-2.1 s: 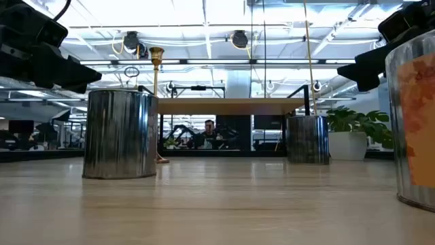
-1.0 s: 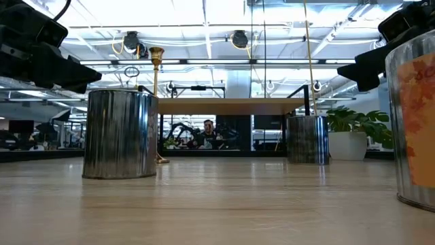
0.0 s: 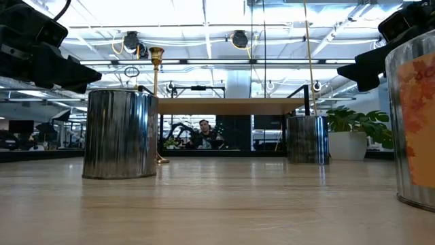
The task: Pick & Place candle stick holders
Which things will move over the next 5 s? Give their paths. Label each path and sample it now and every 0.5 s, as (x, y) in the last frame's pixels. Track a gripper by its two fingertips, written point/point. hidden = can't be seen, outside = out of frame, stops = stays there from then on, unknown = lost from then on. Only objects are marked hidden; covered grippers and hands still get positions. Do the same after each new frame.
robot's left gripper: (101, 78)/(95, 75) (101, 78)/(95, 75) (101, 78)/(95, 75) (101, 78)/(95, 75) (101, 78)/(95, 75) (101, 78)/(95, 75) (101, 78)/(95, 75) (101, 78)/(95, 75) (101, 78)/(95, 75) (101, 78)/(95, 75) (106, 69)/(102, 67)
robot's right gripper: (361, 78)/(345, 86) (361, 78)/(345, 86) (361, 78)/(345, 86) (361, 78)/(345, 86) (361, 78)/(345, 86) (361, 77)/(345, 87) (361, 77)/(345, 87) (361, 77)/(345, 87) (361, 77)/(345, 87) (361, 76)/(345, 87) (357, 50)/(341, 58)

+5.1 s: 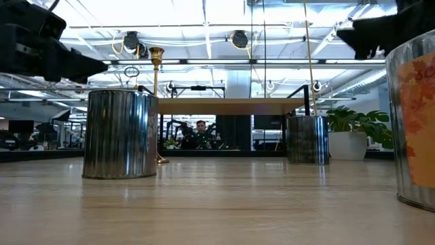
gold candlestick holder: (156, 105) (156, 105) (156, 105) (155, 105) (155, 105) (155, 105) (169, 67) (179, 36) (172, 55) (169, 69) (170, 72)
robot's left gripper: (108, 67)/(104, 65) (115, 44)/(112, 41) (130, 54)/(129, 46) (154, 72)/(158, 66) (161, 82)/(166, 77) (165, 78)/(165, 78) (174, 21)/(174, 19) (183, 8)/(184, 7) (170, 35)/(170, 34) (172, 57)/(173, 57) (173, 58)/(174, 57)
robot's right gripper: (356, 39)/(341, 45) (359, 9)/(344, 20) (359, 9)/(344, 20) (358, 11)/(344, 21) (358, 12)/(344, 21) (358, 12)/(344, 21) (358, 13)/(343, 23) (355, 20)/(341, 28) stops

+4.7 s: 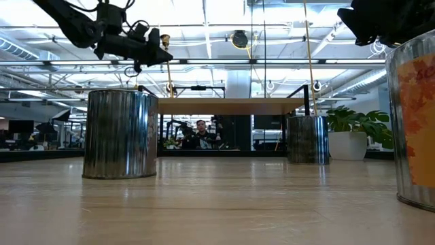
robot's left gripper: (172, 59)/(173, 57) (173, 58)/(174, 57) (173, 59)/(175, 58) (173, 60)/(177, 56) (174, 48)/(177, 42) (172, 40)/(174, 34) (162, 16)/(164, 9) (160, 18)/(161, 11) (160, 25)/(161, 17) stops
robot's right gripper: (354, 19)/(341, 25) (354, 19)/(341, 25) (355, 20)/(340, 28) (391, 47)/(359, 56) outside/(405, 80) outside/(404, 53) outside/(371, 6) outside outside outside outside

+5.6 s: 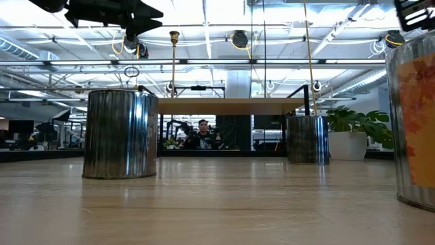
gold candlestick holder: hidden hidden (339, 24) (292, 20) (285, 37) (278, 53) (273, 67) stops
robot's left gripper: (162, 24)/(163, 16) (162, 23)/(163, 15) (162, 23)/(163, 15) (163, 23)/(163, 15) (163, 23)/(163, 14) (163, 23)/(163, 15) (162, 27)/(163, 19) (162, 27)/(163, 18) (162, 27)/(163, 19) (159, 35)/(159, 27) (142, 23)/(140, 13)
robot's right gripper: outside outside outside outside (264, 20)/(267, 21) (264, 47)/(268, 48) (263, 48)/(269, 50) (263, 48)/(269, 50) (261, 50)/(271, 52) (264, 54)/(276, 56) (264, 46)/(274, 50)

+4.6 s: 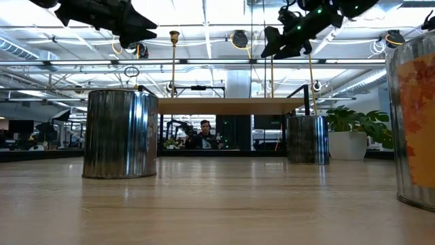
black candlestick holder: hidden hidden hidden hidden hidden hidden hidden (168, 5) (211, 26) (225, 60) (221, 73)
robot's left gripper: (157, 36)/(156, 27) (134, 29)/(132, 19) (89, 49)/(76, 36) outside outside outside outside outside (218, 17)/(218, 17) (227, 55)/(227, 55) (225, 69)/(226, 69)
robot's right gripper: (265, 55)/(277, 57) (264, 45)/(274, 49) (255, 37)/(263, 44) (253, 33)/(260, 41) (253, 33)/(260, 41) (253, 33)/(260, 40) (251, 35)/(258, 42) (242, 42)/(250, 48) (246, 54)/(254, 60) (254, 66)/(259, 75) (268, 66)/(272, 75)

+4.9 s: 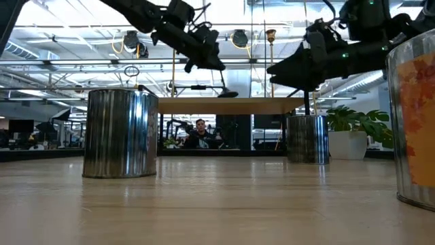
black candlestick holder: (222, 71) (218, 80) stops
ribbed silver candle jar: (120, 134) (120, 134) (120, 134) (120, 134) (120, 134) (120, 134) (121, 132) (121, 130) (129, 121) (165, 80) (173, 72)
robot's left gripper: (224, 68)/(224, 68) (221, 76)/(221, 76) (219, 77)/(222, 76) (214, 74)/(218, 72) (203, 68)/(204, 64) (164, 71)/(159, 65) (141, 101)/(134, 95) (138, 117)/(130, 112) (157, 101)/(156, 101) (183, 41)/(183, 41) (168, 65)/(168, 65)

